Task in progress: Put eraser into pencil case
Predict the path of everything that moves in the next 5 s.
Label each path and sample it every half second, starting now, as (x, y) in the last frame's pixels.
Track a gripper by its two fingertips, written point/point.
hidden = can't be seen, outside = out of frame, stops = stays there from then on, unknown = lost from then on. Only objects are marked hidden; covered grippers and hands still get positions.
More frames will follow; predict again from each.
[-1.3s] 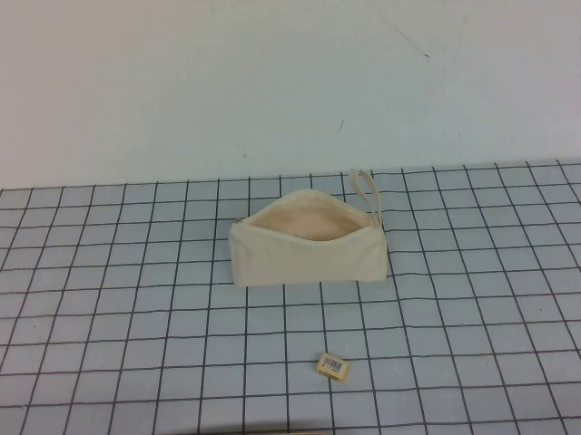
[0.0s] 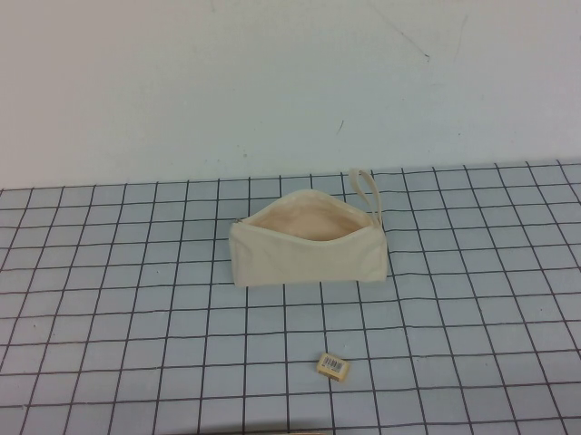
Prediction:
yellow eraser with barcode: (333, 367) (333, 367) (333, 367) (333, 367) (333, 367) (333, 367) (333, 363) (327, 354) (308, 269) hidden hidden
robot's right gripper: outside outside outside outside (417, 352)/(429, 315) (349, 374)/(363, 335) (332, 383)/(342, 351) (334, 369)/(338, 355) (301, 247)/(303, 232) (302, 183)/(323, 152) (380, 72)/(382, 70)

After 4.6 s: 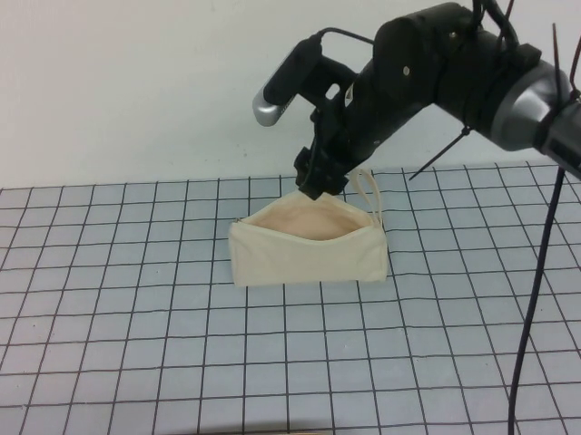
robot's right gripper: (306, 183)/(328, 150) (430, 35)/(431, 34) outside outside outside outside outside outside stops

